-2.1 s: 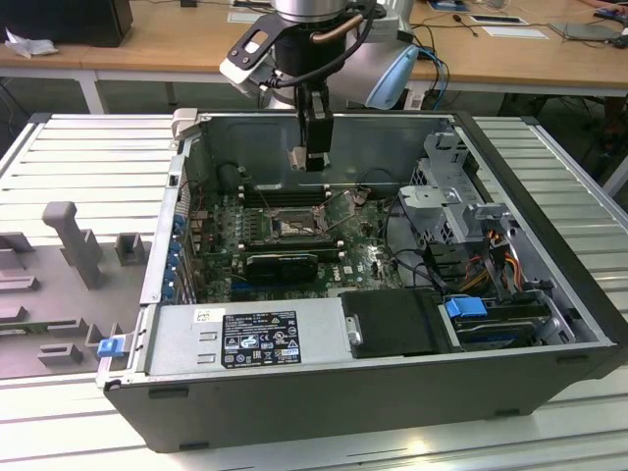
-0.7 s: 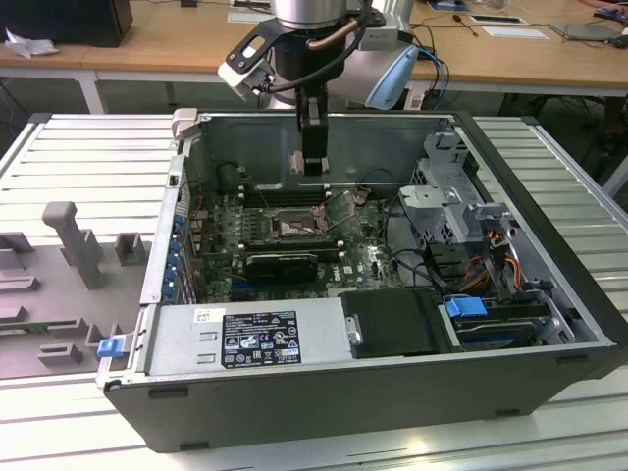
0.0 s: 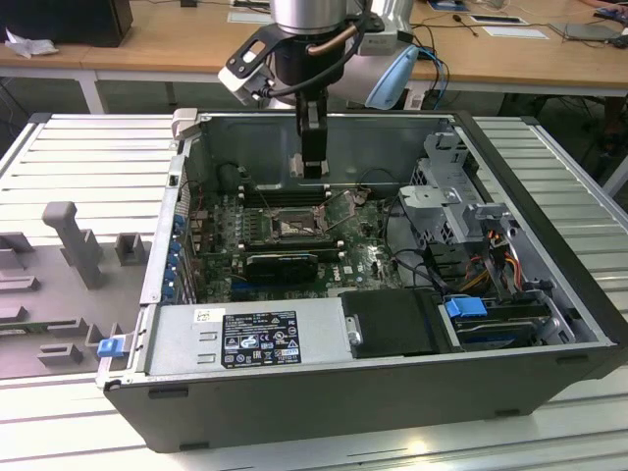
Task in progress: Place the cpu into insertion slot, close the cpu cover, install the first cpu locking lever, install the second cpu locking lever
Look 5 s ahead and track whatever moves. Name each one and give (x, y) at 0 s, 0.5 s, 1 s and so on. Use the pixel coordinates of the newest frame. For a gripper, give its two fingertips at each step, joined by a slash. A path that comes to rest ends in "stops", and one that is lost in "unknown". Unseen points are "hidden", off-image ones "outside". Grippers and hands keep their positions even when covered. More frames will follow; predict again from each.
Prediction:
square silver CPU: (309, 165) (309, 166) (309, 167) (309, 169) (309, 170) (309, 171) (309, 173) (309, 174) (308, 175) stops
gripper: (313, 179)/(311, 158) (312, 180)/(311, 159) (312, 181)/(311, 161) (312, 183)/(311, 162) (312, 184)/(311, 163) (312, 185)/(311, 165) (312, 186)/(310, 166) (311, 187)/(310, 167) (311, 189)/(310, 168) stops

